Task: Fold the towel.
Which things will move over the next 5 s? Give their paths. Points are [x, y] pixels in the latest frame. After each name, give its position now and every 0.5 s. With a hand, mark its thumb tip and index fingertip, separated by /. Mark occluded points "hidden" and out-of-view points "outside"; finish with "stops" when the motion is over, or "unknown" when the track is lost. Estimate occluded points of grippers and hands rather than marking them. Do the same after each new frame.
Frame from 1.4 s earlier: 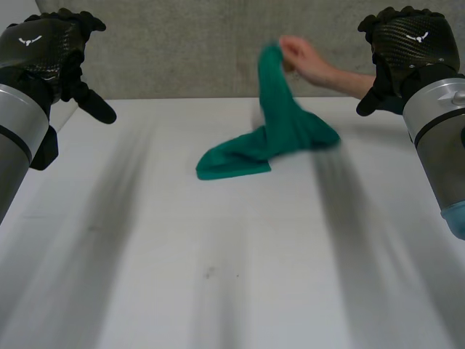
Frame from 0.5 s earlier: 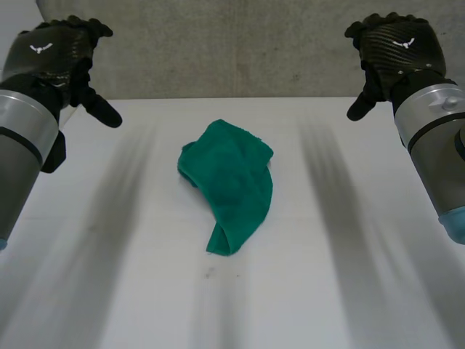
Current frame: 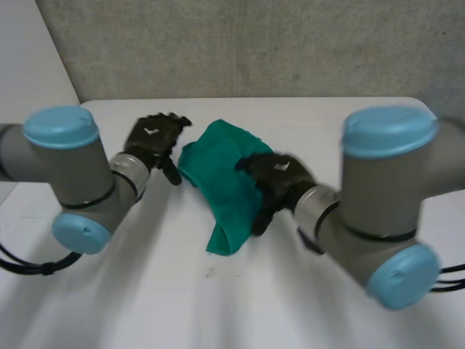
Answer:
green towel: [230, 178] [230, 172] [230, 166] [231, 161] [247, 165] [265, 167] [253, 131] [233, 85] [230, 106] [246, 183] [246, 182]
left robot hand: [177, 181]/[189, 123] [179, 182]/[192, 126] [182, 183]/[196, 129] [186, 186]/[199, 133] [199, 183]/[202, 144] [216, 180]/[217, 146] [184, 121]/[185, 97] [139, 48]/[140, 36] [123, 77]/[127, 62] [137, 187]/[148, 152] [133, 182]/[141, 150]
right robot hand: [256, 232]/[238, 167] [260, 211]/[246, 159] [264, 190]/[254, 151] [275, 168]/[266, 140] [290, 153]/[276, 122] [297, 126]/[284, 95] outside outside outside [328, 230]/[312, 194] [329, 239]/[322, 213]

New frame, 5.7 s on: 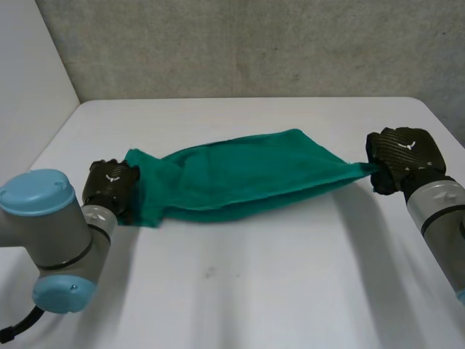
green towel: [240, 177] [238, 180] [240, 183] [240, 184] [240, 185] [241, 195] [243, 208] [244, 196] [244, 168] [247, 167] [253, 209]
left robot hand: [131, 220]/[137, 174] [129, 228]/[139, 179] [127, 232]/[141, 190] [129, 224]/[142, 192] [129, 227]/[142, 196] [110, 236]/[125, 204] [86, 247]/[104, 213] [88, 228]/[103, 198] [107, 190]/[115, 166] [114, 181]/[122, 159] [102, 217]/[119, 189]
right robot hand: [377, 183]/[373, 164] [384, 182]/[379, 161] [392, 185]/[386, 164] [390, 189]/[384, 167] [388, 192]/[382, 171] [400, 214]/[385, 190] [415, 240]/[390, 212] [408, 230]/[383, 201] [385, 197]/[368, 169] [380, 188]/[364, 162] [401, 217]/[376, 191]

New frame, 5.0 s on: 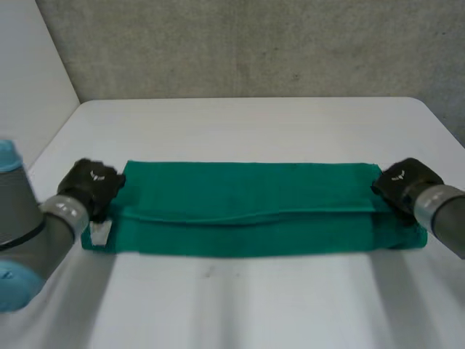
green towel: [253, 209] [256, 196] [257, 196] [258, 196] [283, 200] [289, 201] [289, 201] [296, 203] [305, 205] [296, 207] [273, 208]
left robot hand: [102, 217]/[119, 189] [136, 168]/[145, 148] [136, 179]/[148, 142] [135, 189]/[151, 136] [132, 194]/[149, 136] [130, 196]/[148, 138] [129, 198]/[146, 140] [129, 199]/[147, 141] [130, 201]/[148, 143] [134, 200]/[153, 141] [142, 197]/[162, 137]
right robot hand: [401, 217]/[376, 191] [371, 174]/[360, 158] [385, 196]/[373, 175] [398, 217]/[385, 191] [428, 214]/[421, 189] [447, 216]/[438, 193] [445, 213]/[433, 183] [448, 198]/[437, 170] [454, 180]/[445, 158] [429, 182]/[419, 162] [382, 198]/[372, 177]

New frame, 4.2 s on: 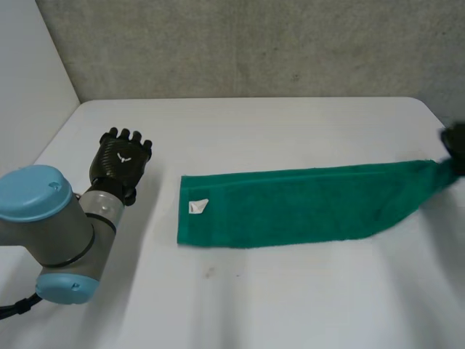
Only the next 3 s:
green towel: [309, 206] [287, 207] [265, 208] [244, 210] [231, 214] [218, 218] [207, 222]
left robot hand: [130, 201]/[148, 143] [137, 199]/[157, 139] [145, 196]/[165, 135] [152, 198]/[173, 136] [159, 215]/[175, 154] [166, 232]/[178, 171] [172, 246]/[179, 185]
right robot hand: [456, 172]/[448, 153] [410, 188]/[401, 168] [364, 205]/[354, 183] [322, 218]/[310, 193] [296, 220]/[280, 185] [269, 222]/[251, 176] [248, 223]/[227, 169]

